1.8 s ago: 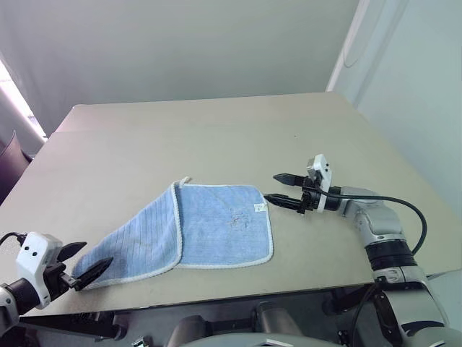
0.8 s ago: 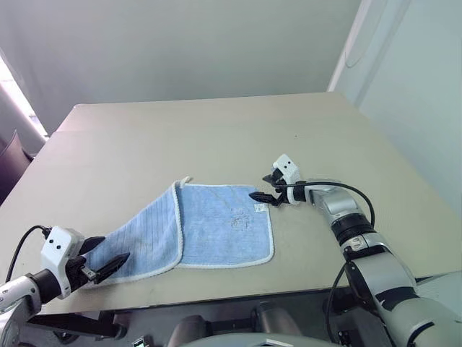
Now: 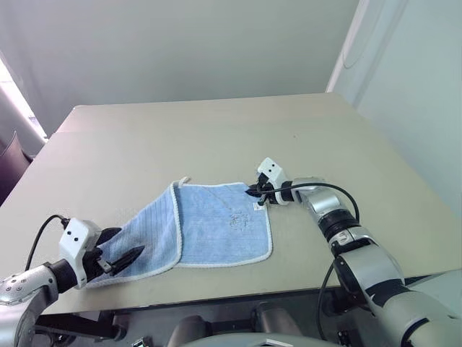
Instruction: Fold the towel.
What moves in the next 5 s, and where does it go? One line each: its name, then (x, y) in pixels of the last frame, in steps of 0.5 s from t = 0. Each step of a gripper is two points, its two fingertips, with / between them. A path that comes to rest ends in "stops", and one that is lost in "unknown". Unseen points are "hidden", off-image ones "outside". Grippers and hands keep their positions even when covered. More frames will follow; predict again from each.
light blue towel: (184, 232) (180, 232) (180, 231) (178, 229) (172, 223) (165, 218) (179, 165) (193, 135) (192, 193) (189, 210) (186, 204)
left gripper: (122, 228)/(145, 246) (171, 249)/(188, 276) (168, 245)/(188, 268) (155, 235)/(172, 252) (125, 212)/(134, 221) (95, 189)/(96, 191) (97, 143)/(99, 145) (104, 129)/(105, 131) (95, 206)/(96, 208) (93, 222)/(95, 223) (95, 197)/(100, 199)
right gripper: (248, 188)/(245, 191) (244, 188)/(242, 190) (245, 188)/(243, 190) (246, 186)/(244, 188) (248, 180)/(247, 182) (251, 174)/(250, 176) (269, 129)/(267, 130) (283, 114)/(280, 116) (284, 184)/(281, 187) (281, 195)/(278, 198) (269, 175)/(267, 177)

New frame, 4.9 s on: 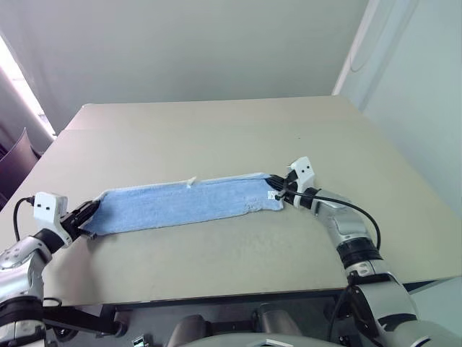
light blue towel: (186, 204) (185, 205) (185, 206) (182, 206) (179, 206) (184, 205) (205, 203) (233, 202) (216, 206) (210, 208) (208, 209)
left gripper: (99, 200)/(100, 202) (78, 184)/(96, 189) (81, 178)/(108, 187) (110, 186)/(133, 198) (116, 190)/(138, 202) stops
right gripper: (267, 177)/(265, 179) (278, 168)/(276, 167) (286, 180)/(282, 174) (281, 205)/(272, 192) (267, 201)/(254, 186) (266, 193)/(257, 183) (289, 182)/(287, 181) (305, 180)/(303, 179) (248, 193)/(245, 193) (227, 188)/(223, 196) (221, 185)/(215, 202)

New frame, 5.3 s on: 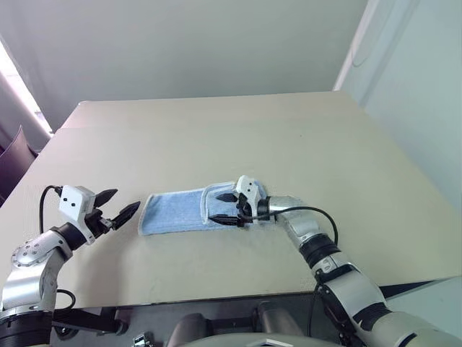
light blue towel: (207, 208) (207, 208) (212, 207) (209, 207) (209, 207) (209, 207) (209, 207) (209, 207) (209, 207) (188, 208) (177, 208)
left gripper: (118, 189)/(141, 201) (113, 198)/(138, 210) (131, 214)/(150, 215) (164, 216)/(166, 217) (159, 217)/(169, 219) (152, 216)/(173, 219) (160, 213)/(165, 211) (164, 210)/(167, 208) (154, 213)/(156, 211) (130, 211)/(132, 210) (129, 202)/(131, 201)
right gripper: (215, 197)/(208, 218) (217, 182)/(209, 205) (219, 173)/(209, 189) (221, 170)/(212, 184) (222, 169)/(212, 184) (224, 168)/(212, 184) (223, 170)/(211, 185) (224, 170)/(211, 184) (225, 168)/(212, 183) (226, 170)/(213, 184) (230, 172)/(218, 186)

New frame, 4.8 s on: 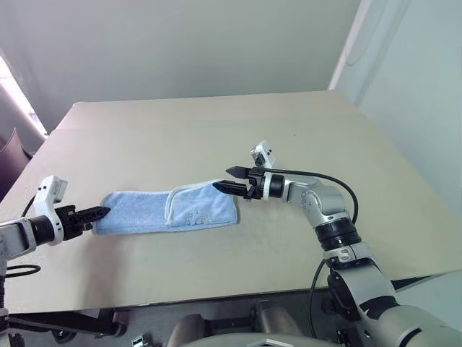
light blue towel: (169, 210) (189, 207) (203, 204) (207, 203) (209, 203) (211, 202) (212, 205) (211, 204) (207, 204) (204, 204) (201, 204)
left gripper: (109, 210)/(111, 209) (158, 191)/(161, 190) (206, 186)/(209, 185) (226, 194)/(228, 193) (218, 184)/(224, 189) (205, 169)/(215, 182) (224, 188)/(233, 202) (214, 170)/(224, 185) (193, 189)/(202, 206) (186, 190)/(196, 207) (178, 192)/(189, 208)
right gripper: (225, 171)/(212, 184) (238, 175)/(226, 187) (252, 177)/(238, 187) (258, 178)/(243, 188) (257, 177)/(242, 186) (254, 176)/(240, 184) (256, 175)/(243, 182) (242, 181)/(238, 179) (240, 198)/(231, 193) (230, 202)/(223, 199) (219, 206)/(215, 204)

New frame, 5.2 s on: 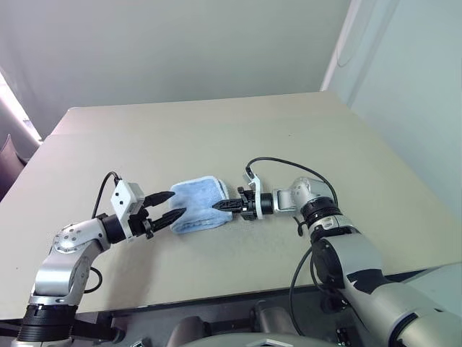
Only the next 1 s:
light blue towel: (200, 205) (187, 164) (199, 163)
left gripper: (175, 193)/(186, 208) (142, 187)/(156, 197) (135, 189)/(151, 200)
right gripper: (215, 207)/(212, 207) (198, 161)/(195, 160) (209, 164)/(206, 162)

